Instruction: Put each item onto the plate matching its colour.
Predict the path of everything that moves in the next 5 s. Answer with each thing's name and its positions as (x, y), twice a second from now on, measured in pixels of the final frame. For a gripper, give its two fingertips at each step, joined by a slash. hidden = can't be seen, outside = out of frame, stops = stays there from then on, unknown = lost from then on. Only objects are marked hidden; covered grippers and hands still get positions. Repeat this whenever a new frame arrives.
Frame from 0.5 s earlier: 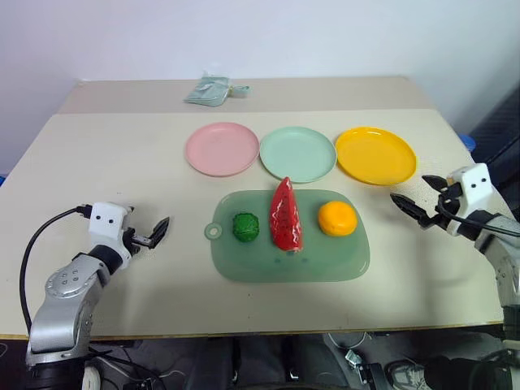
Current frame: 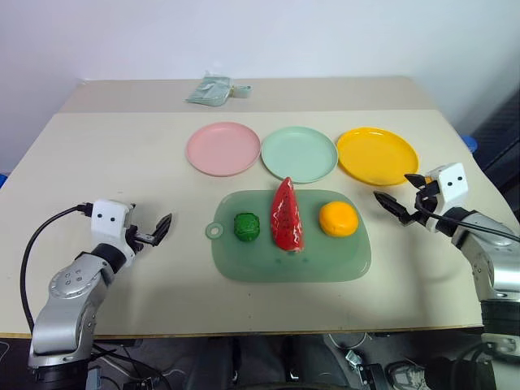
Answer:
green toy vegetable: (247, 227) (247, 227) (247, 227) (246, 216) (239, 160) (285, 154) (297, 161) stops
red watermelon slice: (286, 216) (286, 216) (286, 216) (287, 216) (291, 216) (291, 216) (291, 216) (295, 215) (299, 196) (263, 139) (248, 134)
orange fruit: (338, 219) (338, 219) (338, 219) (339, 219) (344, 219) (344, 219) (344, 219) (345, 220) stops
left gripper: (171, 213)/(136, 205) (206, 223)/(178, 206) (240, 234)/(221, 207) (260, 226)/(245, 196) (254, 166)/(230, 148) (296, 152)/(275, 140) (297, 157)/(271, 138) (305, 214)/(286, 188) (294, 205)/(283, 191) (259, 148)/(247, 141) (254, 145)/(240, 134)
right gripper: (373, 192)/(405, 175) (340, 211)/(367, 186) (308, 229)/(329, 197) (284, 241)/(303, 204) (288, 224)/(310, 189) (285, 213)/(309, 179) (302, 218)/(328, 185) (316, 232)/(338, 198) (316, 232)/(338, 198) (310, 228)/(333, 194) (309, 223)/(333, 192)

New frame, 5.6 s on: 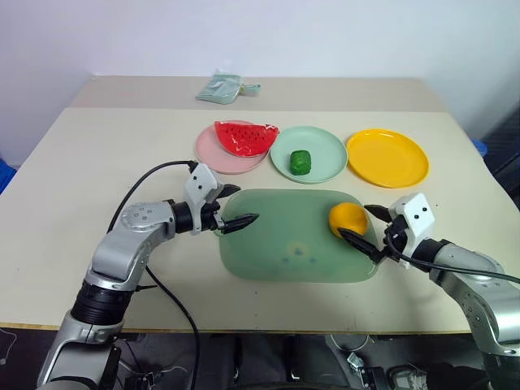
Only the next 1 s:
orange fruit: (349, 220) (352, 178) (383, 159)
left gripper: (259, 215)/(241, 188) (260, 215)/(240, 189) (248, 210)/(225, 188)
right gripper: (337, 228)/(363, 206) (344, 189)/(371, 173) (371, 156)/(391, 145)

